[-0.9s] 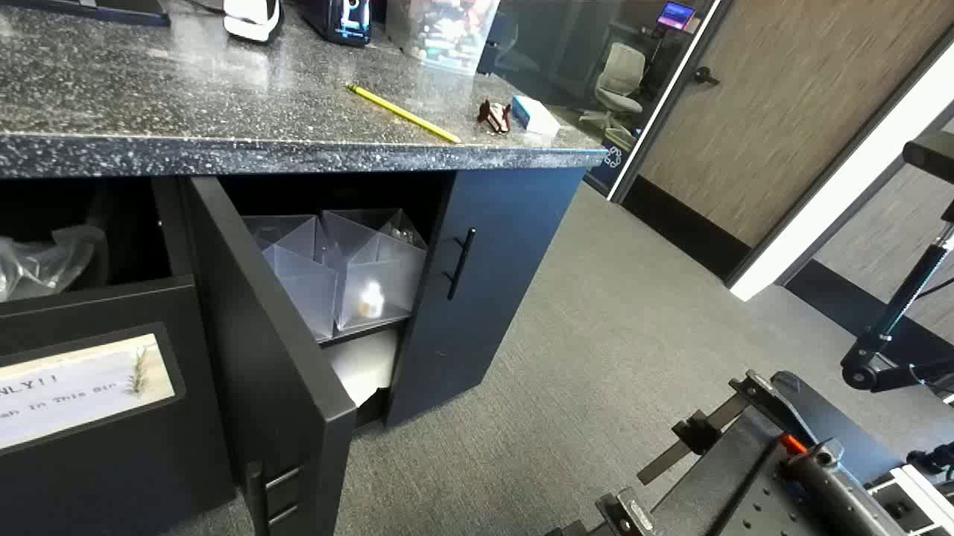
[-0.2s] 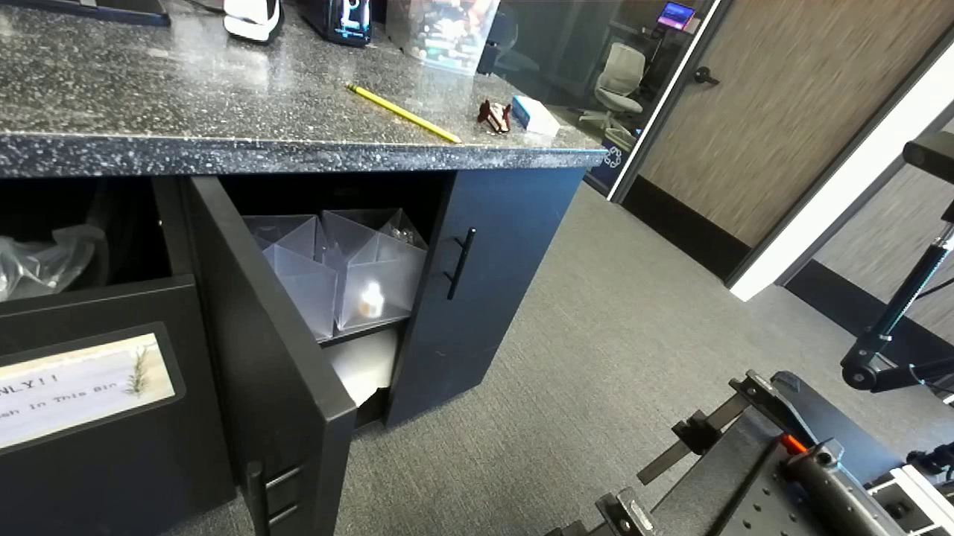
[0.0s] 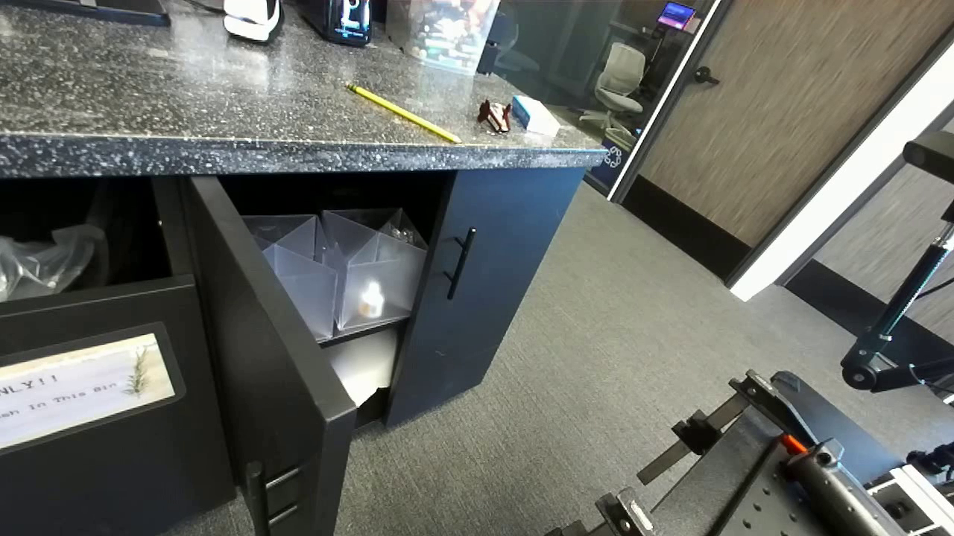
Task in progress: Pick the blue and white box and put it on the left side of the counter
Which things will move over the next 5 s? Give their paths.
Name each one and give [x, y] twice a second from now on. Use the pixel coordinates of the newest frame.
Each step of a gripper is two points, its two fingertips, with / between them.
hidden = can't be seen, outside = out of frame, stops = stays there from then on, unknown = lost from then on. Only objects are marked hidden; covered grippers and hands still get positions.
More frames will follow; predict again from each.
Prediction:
blue and white box: [535, 115] [535, 115] [535, 115] [535, 115] [535, 115] [535, 115] [535, 115] [535, 115] [534, 113] [524, 106] [450, 87]
black robot gripper: outside outside [720, 58]/[763, 64] [671, 67]/[715, 77] [622, 75]/[666, 90] [579, 85]/[623, 102] [558, 100]/[599, 115] [537, 114]/[575, 128] [521, 123]/[557, 134] [514, 116]/[549, 120] [441, 95]/[484, 95]

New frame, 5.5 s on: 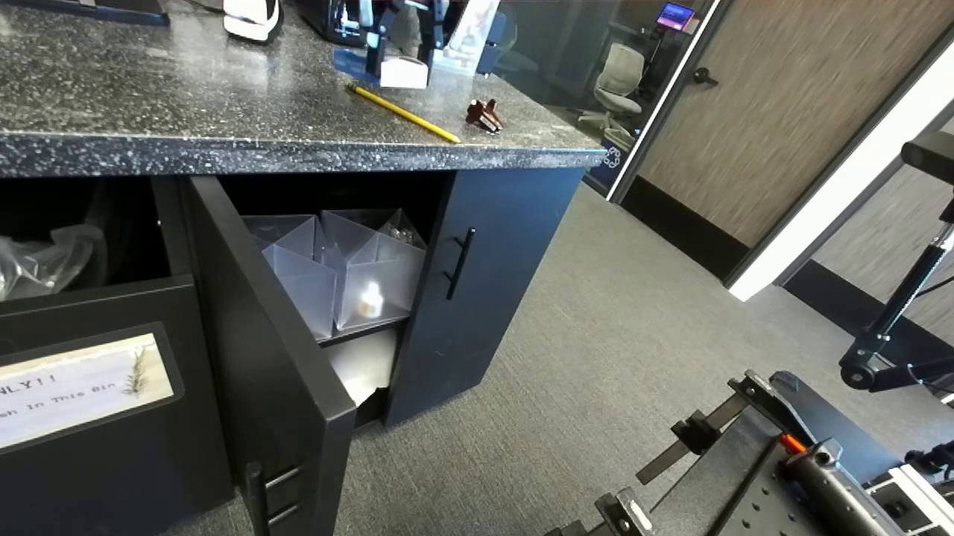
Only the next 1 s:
blue and white box: [380, 69] [352, 107] [355, 112]
black robot gripper: [373, 76]/[423, 71] [350, 124]/[397, 119] [341, 131]/[411, 132]

